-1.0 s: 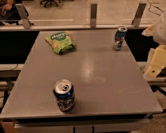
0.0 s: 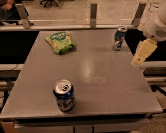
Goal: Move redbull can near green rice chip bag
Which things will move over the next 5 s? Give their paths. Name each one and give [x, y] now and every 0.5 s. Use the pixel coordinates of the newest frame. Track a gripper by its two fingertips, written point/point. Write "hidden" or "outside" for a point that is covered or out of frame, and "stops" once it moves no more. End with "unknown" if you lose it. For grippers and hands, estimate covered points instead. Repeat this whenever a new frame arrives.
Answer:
Red Bull can: [120, 38] [120, 38] [120, 38] [120, 38] [120, 38] [119, 38] [119, 38] [122, 33] [122, 30] [119, 31] [109, 31]
robot gripper: [134, 65]/[138, 28] [132, 57]/[141, 25] [129, 52]/[142, 24] [123, 48]/[137, 24] [117, 46]/[131, 25] [113, 44]/[124, 28] [111, 41]/[117, 34] [114, 33]/[120, 27] [114, 30]/[120, 24] [112, 31]/[117, 25] [101, 31]/[107, 25]

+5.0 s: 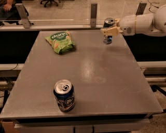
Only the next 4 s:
Red Bull can: [109, 31] [95, 31] [84, 33] [81, 36] [79, 38] [77, 40] stops
robot gripper: [101, 31]/[107, 25] [88, 31]/[93, 25] [77, 33]/[82, 27] [74, 35]/[79, 29] [72, 38]/[77, 31] [70, 41]/[76, 32] [70, 46]/[77, 30] [75, 46]/[84, 25] [86, 40]/[94, 19]

